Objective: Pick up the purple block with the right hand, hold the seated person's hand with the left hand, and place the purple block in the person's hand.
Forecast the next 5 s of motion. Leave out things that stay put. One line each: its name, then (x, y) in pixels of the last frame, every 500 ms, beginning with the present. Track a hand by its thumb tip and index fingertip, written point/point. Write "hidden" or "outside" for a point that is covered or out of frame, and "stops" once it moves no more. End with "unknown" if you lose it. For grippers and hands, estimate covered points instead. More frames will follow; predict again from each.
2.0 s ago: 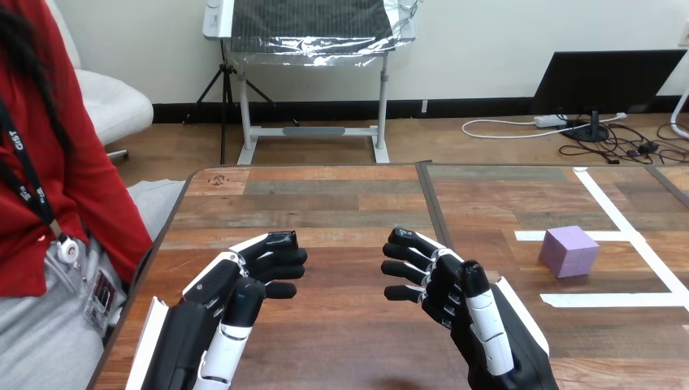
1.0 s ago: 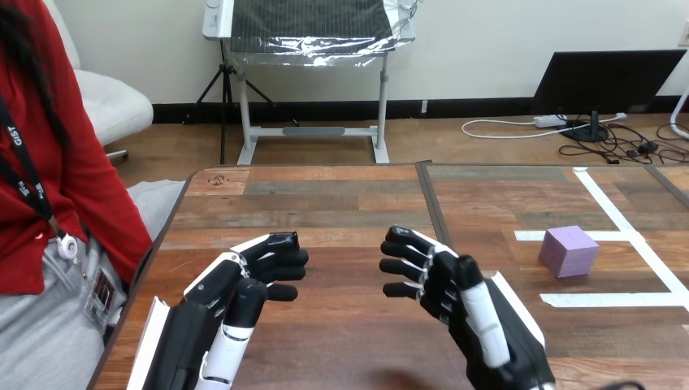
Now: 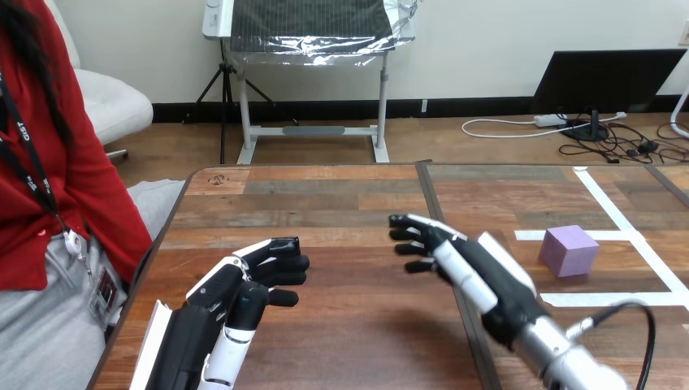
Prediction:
right robot hand: (424, 231)/(390, 220) (434, 200)/(416, 194) (444, 170)/(441, 169) (466, 147)/(470, 145) (481, 133)/(492, 129) (509, 127)/(534, 116) (521, 154)/(558, 133) (518, 171)/(566, 150) (517, 190)/(564, 173) (516, 211)/(556, 202) (516, 216)/(554, 214)
person's hand: outside outside (78, 317)/(94, 339) (196, 248)/(195, 263) (249, 255)/(251, 269) (245, 264)/(248, 278) stops

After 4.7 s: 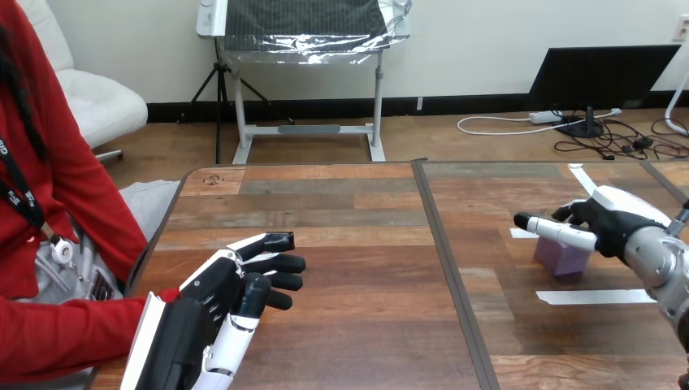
purple block: (564, 250) (563, 254) (561, 260) (559, 270) (558, 277) stops
right robot hand: (516, 219)/(553, 214) (517, 214)/(555, 214) (518, 210)/(558, 215) (518, 211)/(558, 219) (516, 214)/(554, 223) (515, 207)/(550, 219) (512, 204)/(546, 217) (508, 209)/(542, 217) (505, 214)/(536, 219) (504, 225)/(533, 226) (508, 245)/(536, 240)

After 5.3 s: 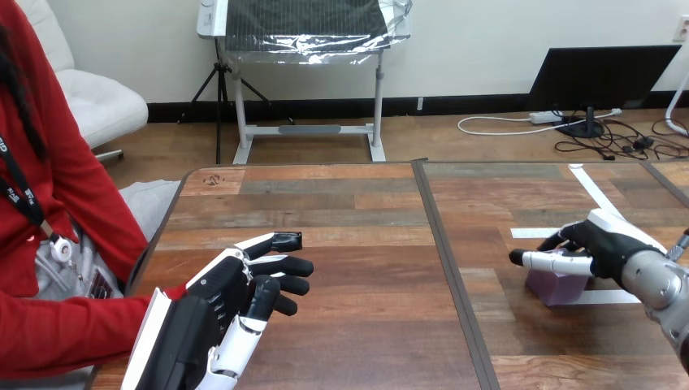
right robot hand: (510, 256)/(538, 249) (513, 261)/(539, 248) (516, 265)/(540, 248) (522, 285)/(540, 248) (529, 306)/(539, 249) (535, 310)/(539, 249) (538, 310)/(539, 251) (539, 308)/(540, 252) stops

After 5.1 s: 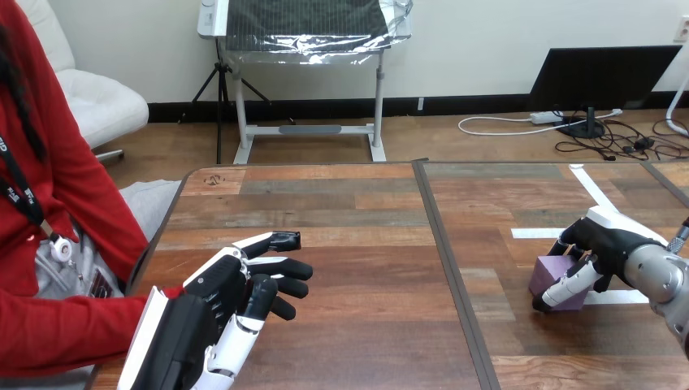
purple block: (559, 283) (561, 283) (554, 276) (553, 271) (547, 262) (545, 259) (543, 256) (540, 253) (538, 251) stops
left robot hand: (266, 280)/(299, 240) (265, 279)/(298, 239) (268, 277)/(299, 237) (269, 279)/(283, 235) (261, 289)/(237, 223) (263, 320)/(222, 213) (248, 321)/(219, 210) (231, 325)/(216, 216) (224, 332)/(217, 228) (222, 341)/(222, 243) (221, 349)/(227, 257)
right robot hand: (535, 305)/(548, 257) (535, 304)/(550, 257) (528, 297)/(543, 251) (523, 289)/(539, 245) (516, 280)/(532, 235) (515, 277)/(530, 232) (513, 275)/(527, 230) (509, 272)/(523, 226) (507, 269)/(521, 224) stops
person's hand: (251, 266)/(251, 281) (251, 266)/(251, 281) (253, 267)/(251, 283) (257, 269)/(253, 285) (263, 263)/(258, 283) (273, 265)/(268, 285) (283, 264)/(278, 285) (292, 266)/(286, 285) (293, 267)/(286, 286) stops

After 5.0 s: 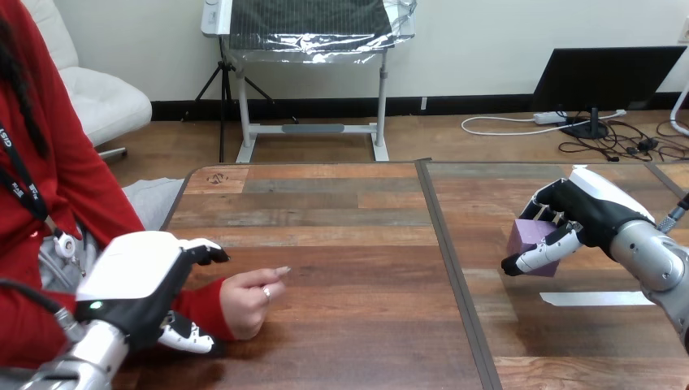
left robot hand: (221, 349)/(227, 257) (226, 351)/(231, 264) (227, 344)/(231, 257) (227, 339)/(230, 259) (226, 334)/(229, 261) (226, 331)/(227, 262) (225, 331)/(223, 265) (224, 332)/(220, 267) (226, 333)/(219, 268) stops
person's hand: (290, 269)/(282, 290) (284, 276)/(277, 294) (290, 274)/(281, 292) (302, 277)/(291, 294) (314, 280)/(301, 297) (323, 283)/(307, 298) (324, 284)/(309, 299) (322, 284)/(307, 300) (321, 284)/(307, 300) (319, 280)/(307, 297) (317, 275)/(307, 292)

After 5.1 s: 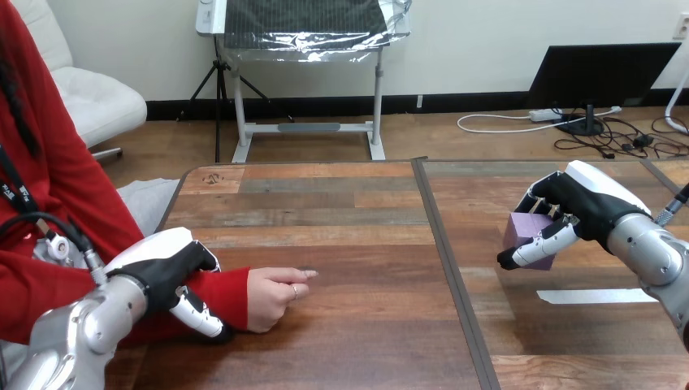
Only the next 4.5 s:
purple block: (530, 241) (527, 241) (524, 240) (520, 239) (512, 240) (503, 240) (499, 240) (493, 241) (477, 241) (456, 232)
left robot hand: (230, 336)/(217, 274) (234, 329)/(220, 266) (237, 321)/(223, 258) (241, 313)/(226, 249) (244, 305)/(228, 241) (246, 302)/(229, 239) (250, 298)/(233, 236) (258, 293)/(240, 231) (269, 288)/(251, 226) (279, 283)/(259, 222)
right robot hand: (500, 260)/(515, 214) (496, 259)/(512, 214) (493, 259)/(509, 214) (489, 258)/(505, 213) (481, 257)/(497, 213) (473, 259)/(489, 213) (469, 259)/(484, 213) (463, 259)/(478, 214) (447, 260)/(462, 214) (429, 254)/(441, 206)
person's hand: (317, 274)/(307, 291) (319, 263)/(318, 281) (321, 252)/(328, 272) (323, 240)/(345, 262) (327, 233)/(362, 256) (330, 237)/(366, 256) (330, 239)/(370, 251) (335, 237)/(377, 244) (346, 234)/(386, 237) (355, 229)/(396, 231)

